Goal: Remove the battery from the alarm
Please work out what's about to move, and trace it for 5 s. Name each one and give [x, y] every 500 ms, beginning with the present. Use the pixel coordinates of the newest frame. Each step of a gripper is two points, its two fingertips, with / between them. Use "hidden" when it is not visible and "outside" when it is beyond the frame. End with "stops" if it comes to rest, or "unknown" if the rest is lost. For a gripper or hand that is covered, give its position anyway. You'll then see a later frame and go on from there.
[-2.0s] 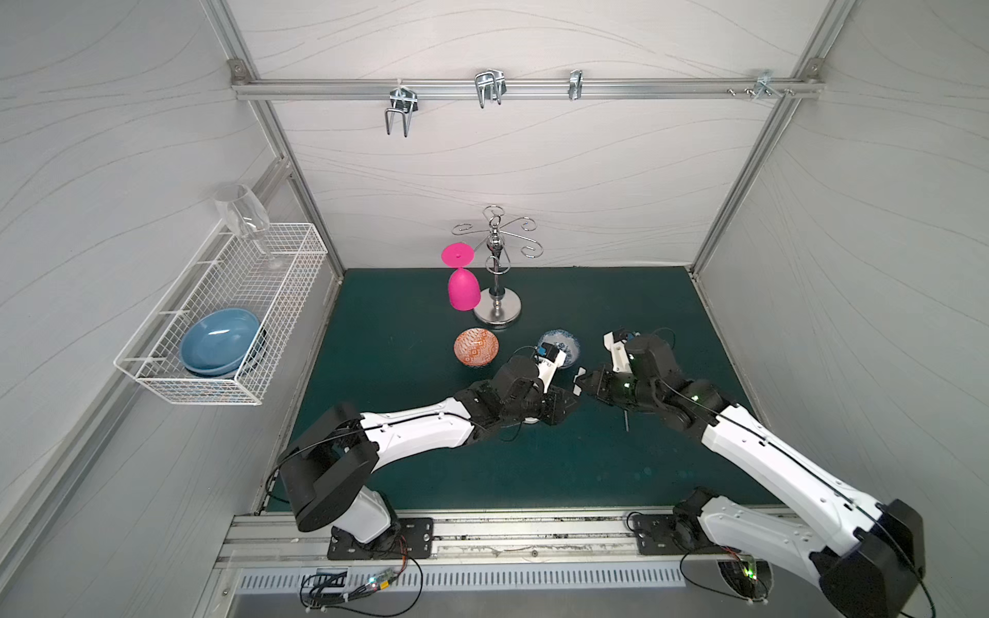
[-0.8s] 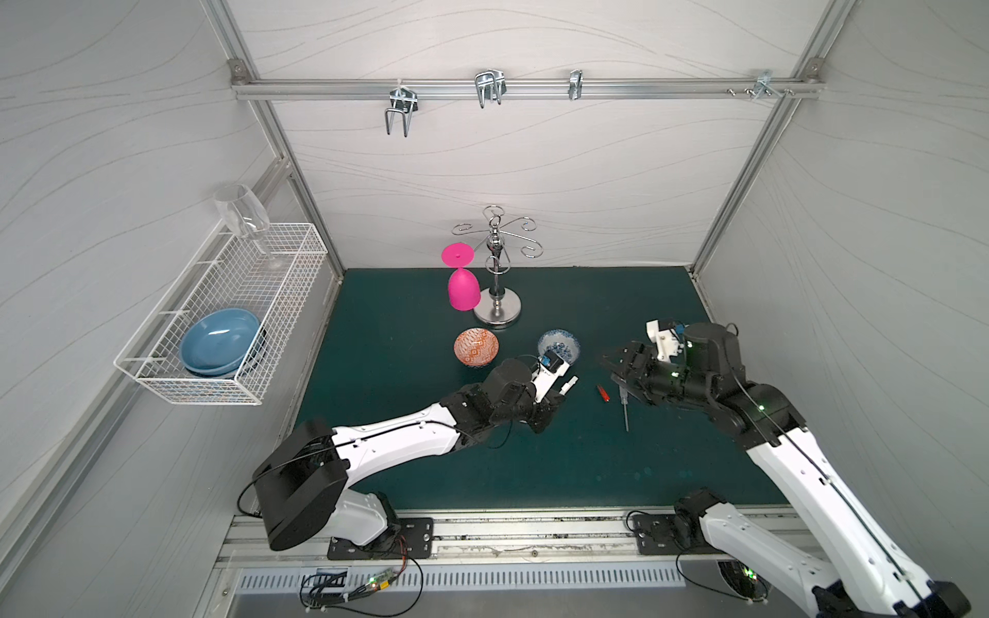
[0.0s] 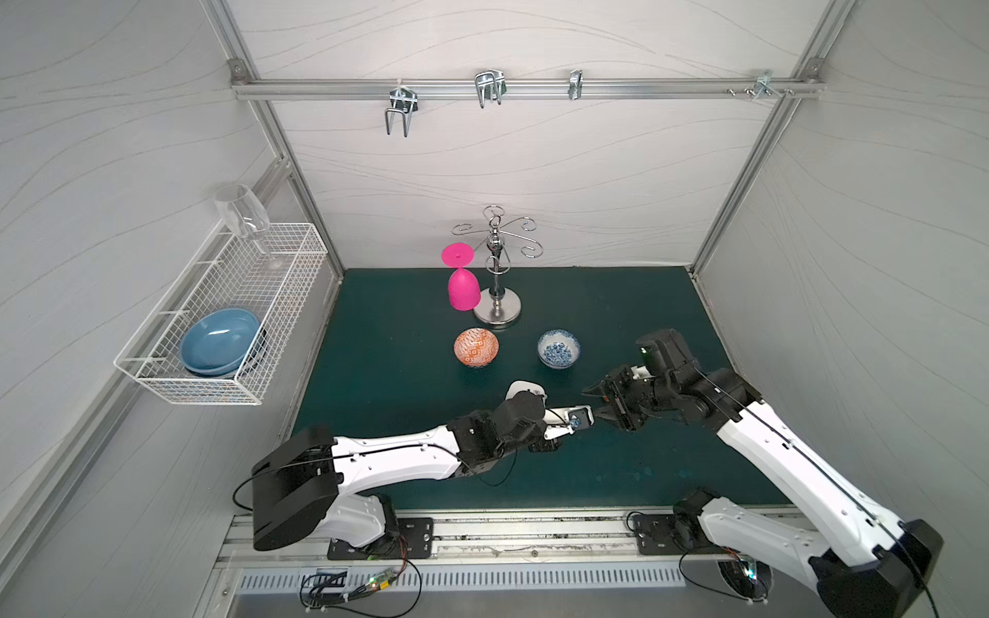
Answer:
small white battery cover: hidden hidden [583, 400] [578, 397] [554, 418] [553, 420] [555, 406] [550, 390] stops
left gripper: [578, 414]/[579, 422] [576, 411]/[578, 418] [562, 409]/[567, 416] [525, 417]/[537, 426] [543, 422]/[549, 434] [547, 420]/[552, 428] [552, 411]/[553, 417] [552, 399]/[552, 405] [553, 395]/[553, 400] stops
right gripper: [584, 392]/[595, 414] [586, 397]/[592, 408] [587, 395]/[590, 400] [584, 390]/[587, 396] [557, 407]/[560, 413] [552, 411]/[556, 417] [571, 377]/[568, 392] [556, 384]/[558, 392] stops

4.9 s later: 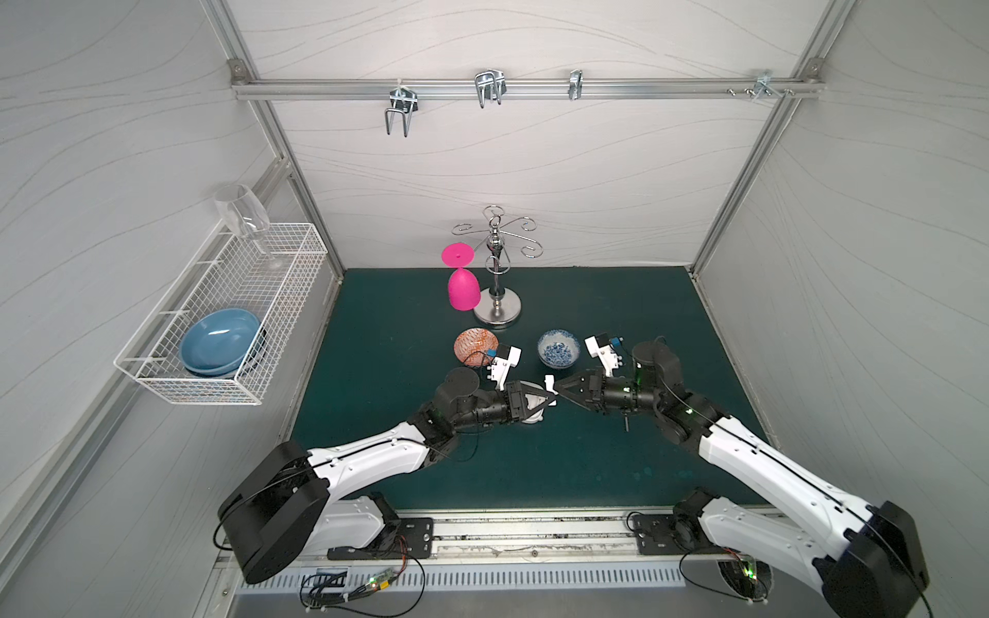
white alarm clock: [525, 402] [525, 402] [525, 402] [525, 402] [529, 403] [539, 407] [545, 410] stops
small white battery cover: [550, 383] [549, 386] [550, 390] [567, 396] [572, 403] [564, 408] stops
left gripper: [553, 392]/[553, 397] [553, 392]/[553, 397] [553, 391]/[553, 397] [510, 386]/[511, 396] [508, 391]/[509, 400] [525, 398]/[527, 405] [532, 402]/[532, 408] stops
right gripper: [553, 383]/[555, 389] [553, 386]/[555, 392] [553, 389]/[555, 395] [572, 392]/[573, 399] [577, 399]/[579, 405] [569, 402]/[571, 408] stops

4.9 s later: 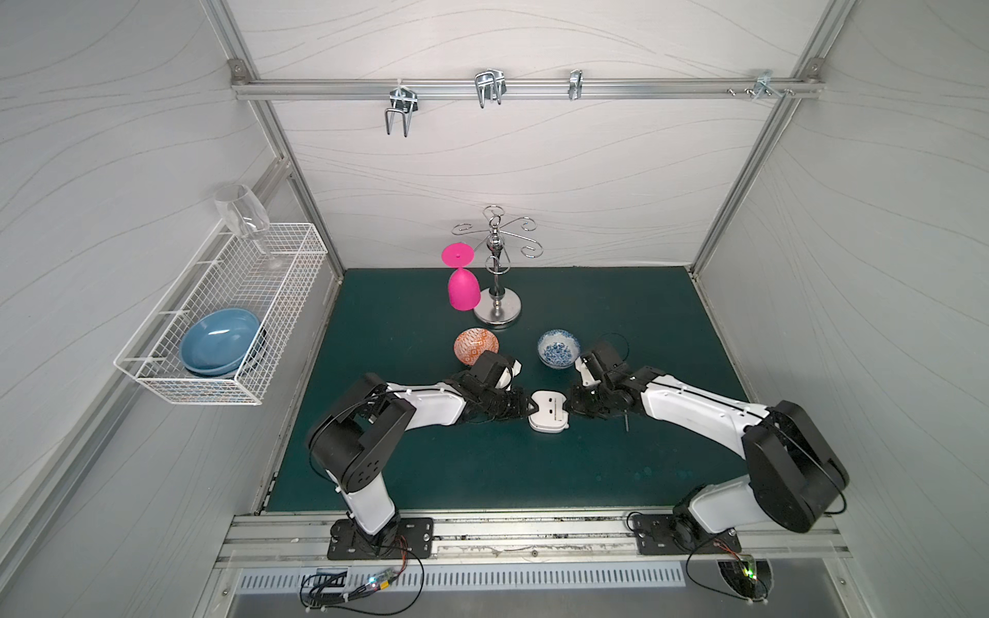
left gripper: [538, 405]/[538, 411] [538, 405]/[538, 411] [538, 405]/[538, 411] [538, 405]/[538, 411] [538, 405]/[538, 411] [538, 405]/[538, 411] [539, 405]/[539, 411] [539, 404]/[539, 411] [536, 402]/[536, 409] [517, 397]/[517, 408] [503, 394]/[503, 409]
right gripper: [562, 403]/[564, 409] [562, 403]/[564, 409] [562, 403]/[563, 409] [561, 403]/[562, 409] [561, 403]/[562, 409] [561, 403]/[562, 409] [561, 403]/[562, 409] [562, 405]/[563, 411] [557, 404]/[558, 413] [545, 401]/[540, 416] [534, 397]/[529, 419]

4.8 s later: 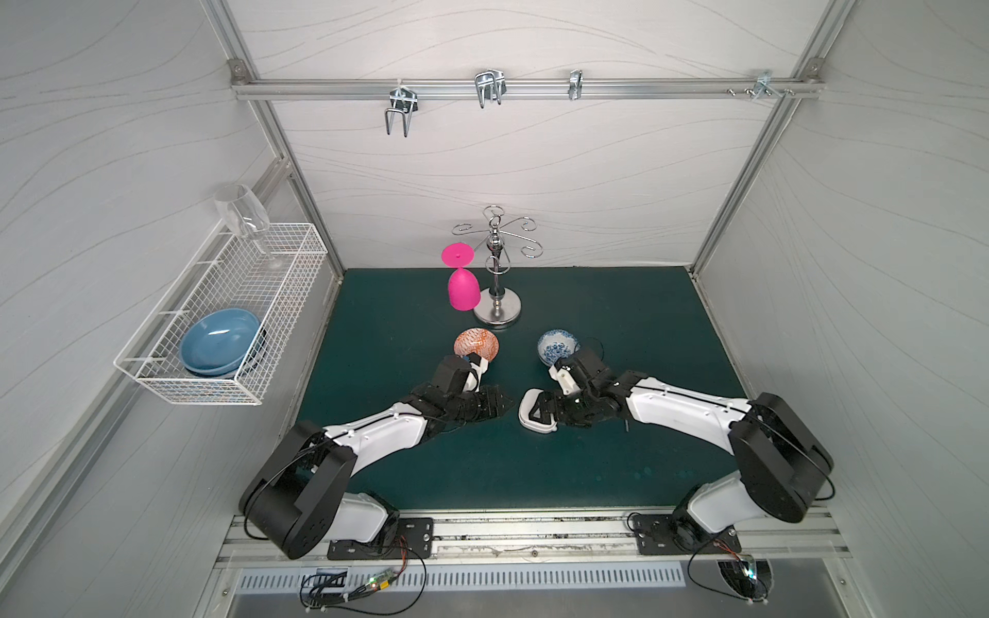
white alarm clock: [538, 411] [533, 410] [528, 408] [524, 402] [521, 395] [519, 392] [520, 393] [521, 396] [530, 402] [545, 414] [550, 422]
left gripper: [505, 394]/[505, 408] [500, 395]/[500, 410] [494, 395]/[495, 412] [499, 392]/[501, 407] [507, 389]/[510, 400] [512, 385]/[515, 394] [526, 389]/[529, 399] [559, 404]/[565, 418] [582, 415]/[591, 433] [589, 421]/[597, 441] [562, 412]/[567, 432]
right gripper: [538, 399]/[530, 417] [529, 395]/[526, 421] [519, 392]/[523, 424] [516, 388]/[521, 421] [513, 385]/[519, 416] [513, 382]/[517, 413] [541, 379]/[541, 411] [603, 375]/[602, 406] [639, 373]/[638, 403] [639, 371]/[638, 399] [647, 359]/[643, 380]

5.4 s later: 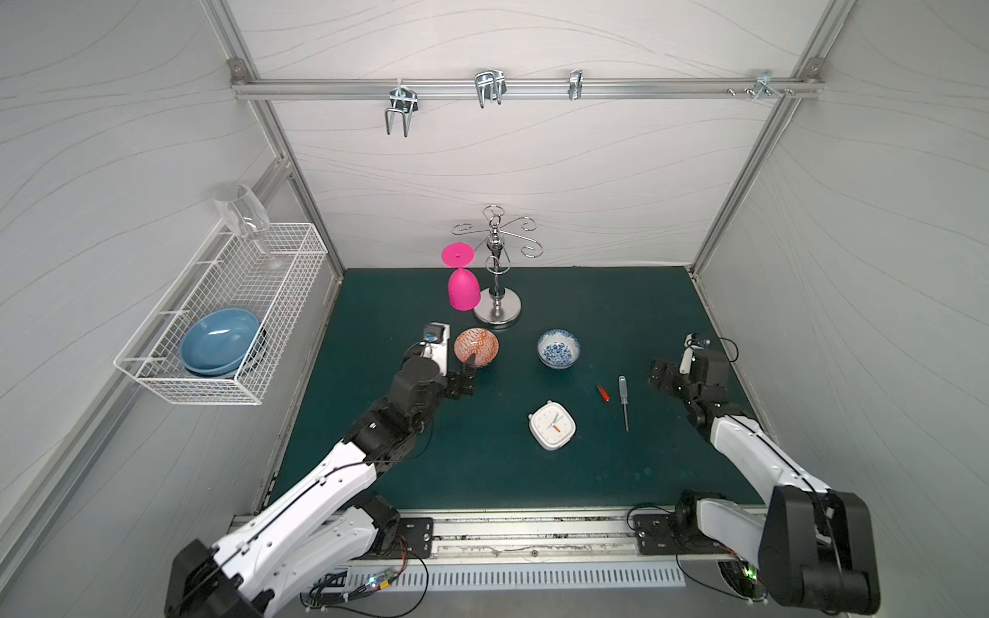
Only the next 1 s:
left gripper: [473, 360]/[473, 385] [354, 375]/[417, 366] [395, 362]/[423, 370]
right gripper: [655, 363]/[651, 382] [641, 360]/[640, 380] [640, 348]/[639, 367]

